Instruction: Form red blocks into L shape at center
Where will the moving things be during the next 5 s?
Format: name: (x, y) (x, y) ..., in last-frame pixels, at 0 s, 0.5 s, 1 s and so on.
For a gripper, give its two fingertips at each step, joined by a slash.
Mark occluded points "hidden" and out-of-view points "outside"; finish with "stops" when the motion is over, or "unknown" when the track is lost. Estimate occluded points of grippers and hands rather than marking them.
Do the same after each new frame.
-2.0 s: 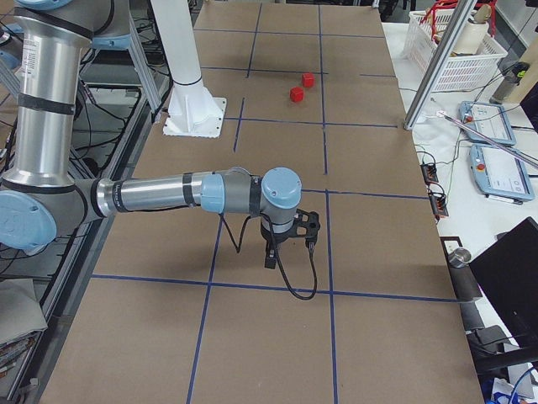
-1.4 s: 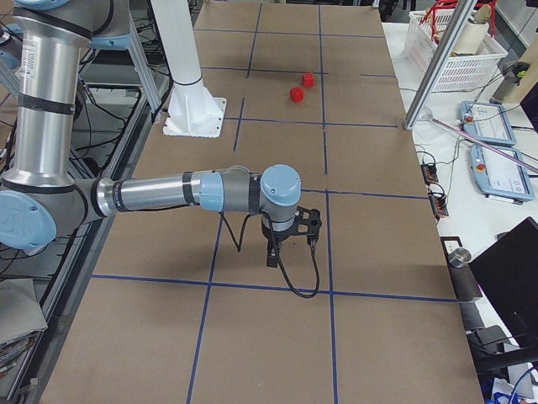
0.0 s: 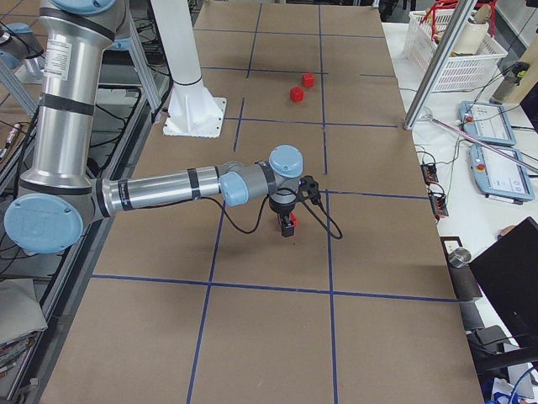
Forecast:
red cube: (288, 221) (288, 221) (288, 221) (288, 221) (288, 221) (289, 210) (291, 192) (286, 149) (280, 123) (276, 113) (276, 114)
robot's right gripper: (276, 210)/(284, 234) (278, 204)/(289, 223) (280, 201)/(288, 220) (285, 202)/(294, 221) (284, 207)/(292, 226) (284, 214)/(290, 227) (289, 191)/(293, 202) (285, 141)/(286, 152) (278, 113)/(277, 122) (276, 107)/(274, 116) (276, 110)/(274, 118)

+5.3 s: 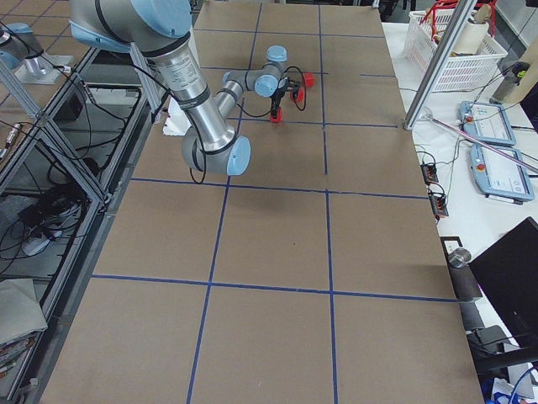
robot's left gripper: outside/(286, 1) outside/(286, 1) outside/(286, 1) outside/(286, 1) outside/(285, 1) (289, 0)/(287, 3) (293, 24)/(293, 26) (284, 65)/(289, 70) (279, 81)/(287, 88) (283, 86)/(292, 93) (287, 89)/(297, 96)
robot's right gripper: (276, 110)/(274, 118) (276, 111)/(274, 119) (276, 112)/(274, 120) (275, 111)/(273, 122) (277, 104)/(275, 117) (276, 95)/(273, 111) (271, 103)/(269, 119) (271, 109)/(268, 126) stops

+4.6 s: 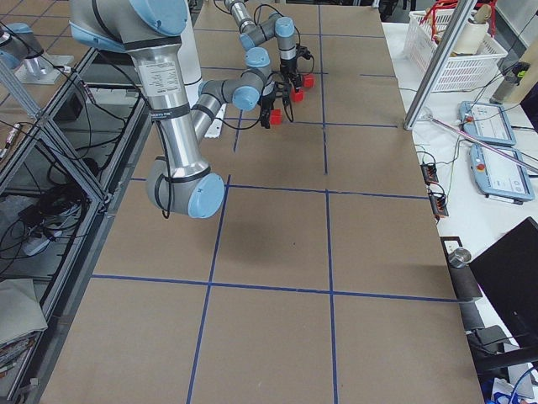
red cube: (297, 94) (298, 94) (299, 94) (299, 96) (294, 103) (289, 110) (285, 115) stops
robot's left gripper: (284, 86)/(293, 94) (288, 89)/(297, 97) (291, 92)/(297, 97) (298, 92)/(303, 97) (294, 102)/(297, 108) (287, 109)/(288, 116) (284, 111)/(285, 118) stops

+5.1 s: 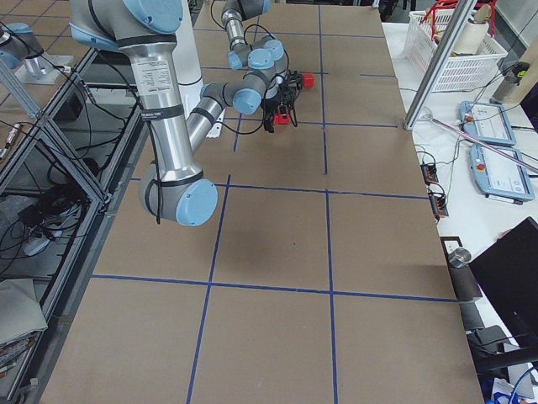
robot's left gripper: (282, 113)/(282, 120) (281, 110)/(281, 121) (287, 106)/(288, 116) (301, 93)/(303, 102) (310, 76)/(316, 85) (307, 70)/(314, 79) (305, 72)/(311, 80) (305, 74)/(311, 82) (305, 76)/(310, 83) stops

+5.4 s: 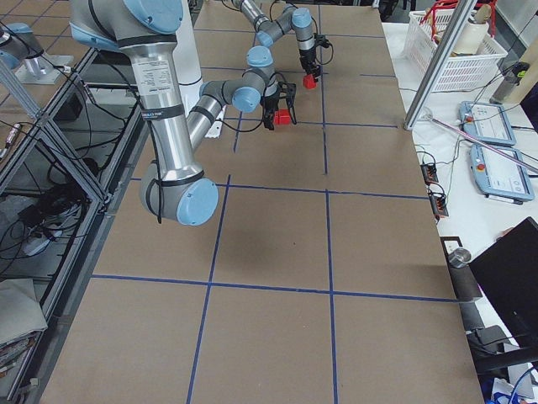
red cube: (309, 82) (293, 93) (285, 101) (285, 103) (284, 105) stops
robot's left gripper: (297, 86)/(305, 89) (281, 93)/(291, 94) (278, 97)/(289, 97) (279, 103)/(289, 103) (277, 105)/(288, 105) (277, 107)/(287, 106) (276, 107)/(287, 107) (276, 107)/(287, 107) (273, 106)/(291, 105) (274, 95)/(292, 95) (271, 69)/(286, 74)
robot's right gripper: (275, 112)/(272, 130) (275, 113)/(271, 131) (275, 114)/(271, 131) (276, 112)/(272, 130) (276, 112)/(272, 129) (275, 112)/(271, 130) (275, 113)/(271, 131) (275, 114)/(271, 131) (275, 114)/(271, 131) (276, 115)/(272, 133) (282, 130)/(278, 148)

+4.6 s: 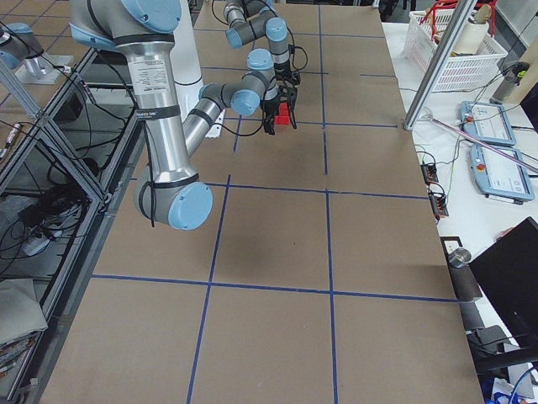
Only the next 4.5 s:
robot's left gripper: (273, 91)/(291, 92) (271, 65)/(285, 71) (278, 36)/(285, 46) (286, 6)/(287, 14) outside outside stops
robot's right gripper: (277, 116)/(272, 134) (283, 133)/(279, 151) (279, 161)/(276, 182) (268, 189)/(267, 214) (268, 214)/(270, 241) (267, 215)/(268, 242) (266, 216)/(268, 243) (265, 218)/(266, 246) stops

